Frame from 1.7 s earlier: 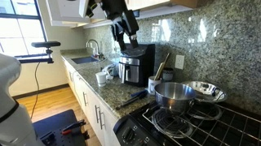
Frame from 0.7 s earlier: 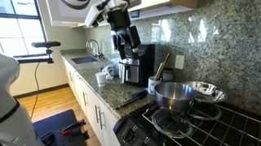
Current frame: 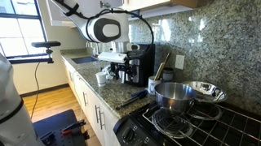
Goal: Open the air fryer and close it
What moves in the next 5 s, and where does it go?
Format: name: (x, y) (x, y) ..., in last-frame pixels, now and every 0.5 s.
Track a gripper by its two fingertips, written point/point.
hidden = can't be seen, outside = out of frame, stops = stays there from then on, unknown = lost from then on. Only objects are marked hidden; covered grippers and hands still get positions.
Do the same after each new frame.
gripper: (131, 82)/(118, 79) (123, 78)/(110, 75) (122, 77)/(109, 75) (121, 81)/(109, 79) (119, 80)/(108, 79) (123, 80)/(112, 78) (124, 81)/(114, 79) (127, 81)/(116, 80) (128, 81)/(117, 79) (128, 78)/(117, 77) (128, 77)/(118, 76)

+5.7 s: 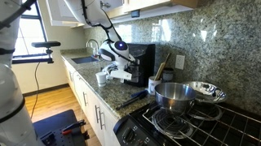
air fryer basket: (132, 75) (132, 75) (132, 75) (130, 75) (129, 76) (128, 77) (126, 78) stops
gripper: (126, 78)/(121, 77) (126, 78)/(121, 77) (126, 78)/(121, 77) (125, 79)/(119, 79) (123, 81)/(118, 80) (121, 82)/(116, 82) (119, 84)/(114, 83) (118, 85)/(113, 84) stops

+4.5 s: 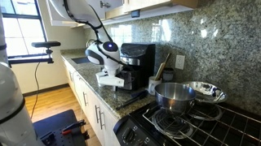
air fryer basket: (125, 79) (125, 80) (126, 80) (127, 77) (129, 75) (130, 74) stops
gripper: (118, 86)/(112, 85) (119, 86)/(113, 86) (119, 86)/(113, 85) (121, 78)/(116, 78) (124, 74)/(119, 74) (124, 74)/(120, 74) (125, 74)/(120, 74) (126, 74)/(116, 74) (127, 74)/(117, 74) (127, 78)/(117, 77) (126, 83)/(115, 81)

